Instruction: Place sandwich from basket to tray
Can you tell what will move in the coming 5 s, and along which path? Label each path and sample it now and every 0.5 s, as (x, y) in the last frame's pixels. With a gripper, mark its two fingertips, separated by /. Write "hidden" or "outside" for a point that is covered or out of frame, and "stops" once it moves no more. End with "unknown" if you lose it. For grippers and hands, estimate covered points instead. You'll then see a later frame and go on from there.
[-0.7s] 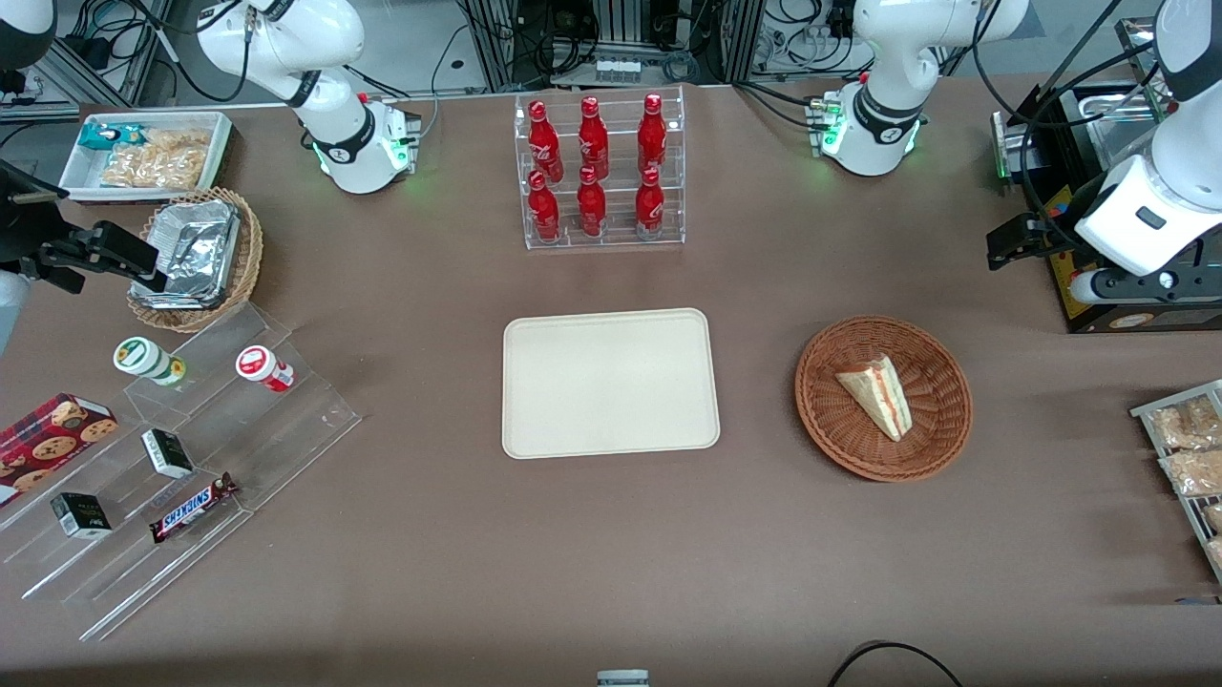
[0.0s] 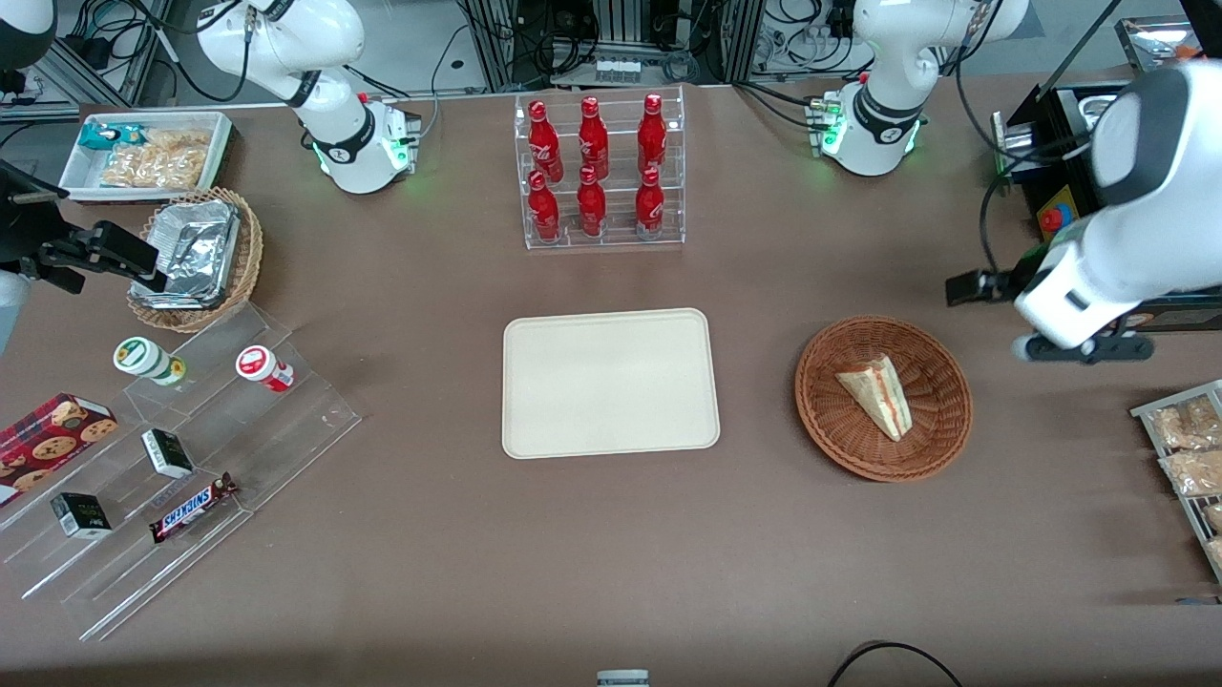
triangular sandwich: (878, 395) (878, 395) (878, 395) (878, 395) (878, 395) (878, 395) (877, 392) (845, 380) (763, 375) (680, 377) (634, 382)
gripper: (952, 299)/(1021, 298) (909, 342)/(969, 340) (878, 360)/(933, 349) (868, 381)/(914, 356) (855, 394)/(893, 364) (853, 395)/(890, 368) (865, 387)/(881, 376) (856, 361)/(864, 357) (751, 352)/(759, 350) (661, 352)/(669, 351) (624, 356)/(632, 355)

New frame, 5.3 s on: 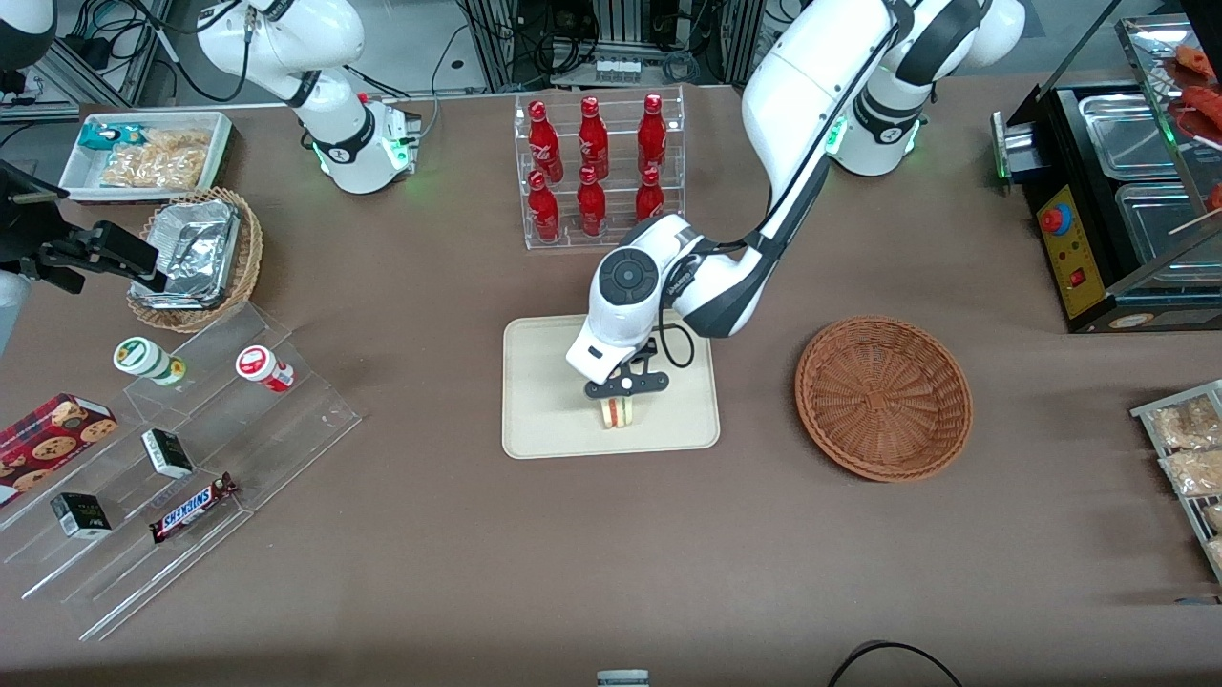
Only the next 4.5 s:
gripper: (609, 368)/(617, 367) (601, 370)/(618, 368) (569, 367)/(621, 362) (589, 333)/(647, 325) (670, 338)/(730, 325) (769, 364)/(830, 345) (826, 350)/(890, 330) (894, 319)/(963, 306) (940, 275)/(1015, 273) unknown

